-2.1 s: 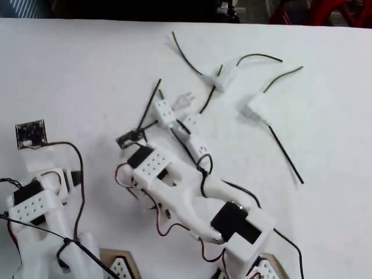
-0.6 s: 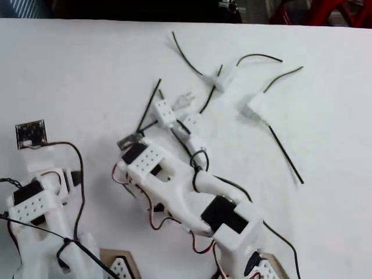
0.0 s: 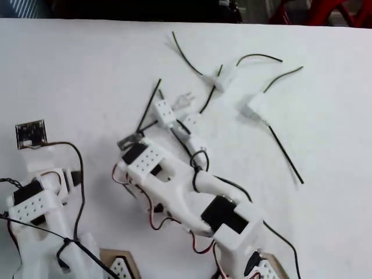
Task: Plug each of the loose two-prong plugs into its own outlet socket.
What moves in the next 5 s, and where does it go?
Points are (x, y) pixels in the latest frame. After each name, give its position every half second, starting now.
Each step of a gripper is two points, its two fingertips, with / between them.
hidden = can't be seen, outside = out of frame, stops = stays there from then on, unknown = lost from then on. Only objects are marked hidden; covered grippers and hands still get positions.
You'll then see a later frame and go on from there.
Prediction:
white two-prong plug with black cord: (155, 208) (155, 209) hidden (142, 163) (141, 149) (147, 152) (153, 145) (181, 124) (210, 104) (227, 91) (227, 91)
white outlet socket with black cord: (164, 113) (164, 113) (164, 113) (164, 113) (164, 113) (164, 113) (164, 113) (164, 113) (164, 113) (162, 113) (157, 111)
left gripper: (81, 176)/(77, 173) (81, 176)/(77, 173) (81, 176)/(77, 173) (87, 173)/(83, 170) (96, 130)/(91, 127) (141, 124)/(135, 122) (157, 125)/(146, 124) (164, 122)/(150, 120) (172, 118)/(154, 116) (175, 115)/(154, 112) (170, 114)/(151, 109)
right gripper: (156, 212)/(162, 206) (157, 213)/(165, 208) (148, 187)/(156, 180) (136, 170)/(149, 162) (135, 155)/(148, 148) (141, 154)/(153, 149) (148, 148)/(160, 144) (177, 126)/(189, 125) (206, 103)/(218, 106) (223, 90)/(235, 95) (223, 90)/(235, 95)

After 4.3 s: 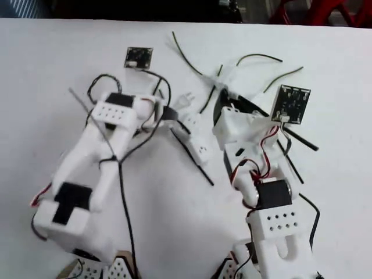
white two-prong plug with black cord: (227, 91) (227, 91) (227, 91) (227, 91) (227, 91) (227, 91) (199, 118) (175, 144) (163, 162) (163, 165) (163, 167)
white outlet socket with black cord: (164, 113) (159, 112) (154, 110) (152, 109) hidden (162, 169) (159, 167) (157, 166) (157, 166) (157, 169) (156, 172)
left gripper: (177, 116)/(156, 113) (172, 115)/(152, 110) (167, 114)/(149, 107) (161, 117)/(146, 106) (158, 153)/(145, 142) (162, 169)/(145, 156) (138, 163)/(126, 156) (119, 162)/(110, 158) (115, 171)/(109, 168) stops
right gripper: (223, 90)/(235, 95) (223, 90)/(235, 95) (223, 90)/(235, 95) (223, 90)/(235, 95) (223, 90)/(235, 95) (223, 90)/(235, 95) (194, 118)/(205, 118) (168, 146)/(178, 141) (159, 165)/(168, 159) (159, 168)/(168, 162) (159, 171)/(167, 165)

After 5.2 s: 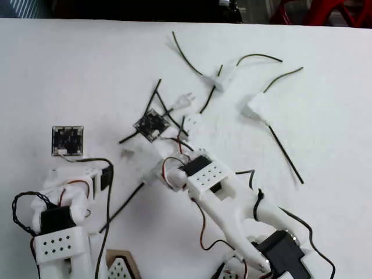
white two-prong plug with black cord: (163, 169) (190, 127) (218, 85) (256, 73) hidden (245, 92) stops
white outlet socket with black cord: (156, 173) (181, 130) (206, 87) (244, 70) (237, 94) stops
right gripper: (159, 173)/(167, 166) (186, 132)/(194, 123) (213, 91)/(220, 81) (250, 78)/(255, 67) (239, 99)/(247, 83) (177, 121)/(185, 109) (155, 130)/(162, 115) (152, 129)/(157, 115) (149, 127)/(154, 115) (149, 127)/(152, 115) (148, 126)/(151, 114)

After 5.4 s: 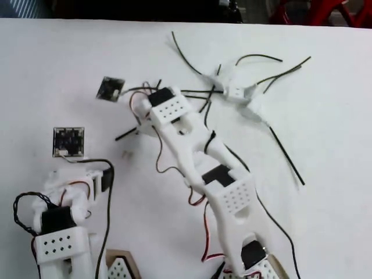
right gripper: (144, 126)/(148, 111) (141, 128)/(143, 115) (135, 124)/(136, 115) (133, 107)/(137, 99) (158, 94)/(164, 86) (158, 115)/(165, 107) (157, 136)/(165, 128) (167, 164)/(176, 157) (183, 188)/(193, 183) (187, 190)/(199, 187) (190, 192)/(204, 191)

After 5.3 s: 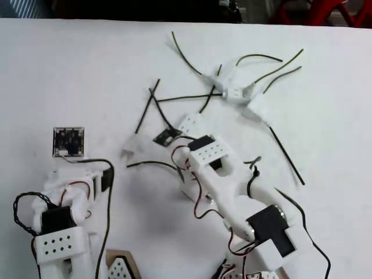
white two-prong plug with black cord: (196, 187) (196, 187) (194, 179) (191, 170) (188, 160) (173, 153) (160, 152) (161, 160) (190, 143) (227, 123) (250, 114)
left gripper: (113, 170)/(108, 168) (113, 170)/(108, 168) (113, 170)/(108, 168) (113, 170)/(108, 168) (113, 170)/(108, 168) (117, 161)/(108, 160) (133, 146)/(102, 143) (158, 145)/(119, 135) (160, 149)/(121, 138) (168, 148)/(133, 137) (189, 139)/(162, 127)
right gripper: (192, 193)/(208, 193) (191, 192)/(203, 187) (189, 185)/(200, 179) (188, 177)/(198, 170) (186, 168)/(195, 161) (168, 158)/(179, 152) (155, 154)/(166, 150) (156, 162)/(167, 157) (184, 140)/(196, 140) (221, 116)/(233, 120) (245, 108)/(255, 112)

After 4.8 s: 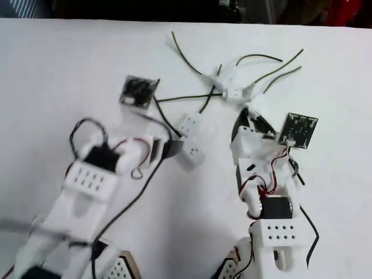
white two-prong plug with black cord: (250, 114) (250, 115) (250, 115) (250, 115) (248, 116) (248, 116) (211, 137) (172, 163) (156, 169) (151, 171) (151, 171)
white outlet socket with black cord: (190, 124) (190, 124) (187, 123) hidden hidden (152, 171) (150, 173) stops
joined white plug and socket with cords: (221, 80) (221, 80) (220, 81) (218, 86) stops
left gripper: (183, 144)/(154, 133) (198, 133)/(174, 119) (194, 130)/(178, 119) (189, 128)/(177, 117) (179, 138)/(167, 128) (166, 175)/(145, 161) (145, 167)/(126, 155) (113, 168)/(104, 164) (107, 170)/(100, 168) stops
right gripper: (245, 107)/(255, 112) (245, 109)/(255, 113) (245, 109)/(255, 113) (245, 109)/(255, 113) (242, 110)/(252, 114) (242, 110)/(252, 114) (205, 133)/(216, 135) (167, 162)/(178, 159) (151, 172)/(161, 166) (147, 175)/(156, 168) (146, 174)/(155, 167)

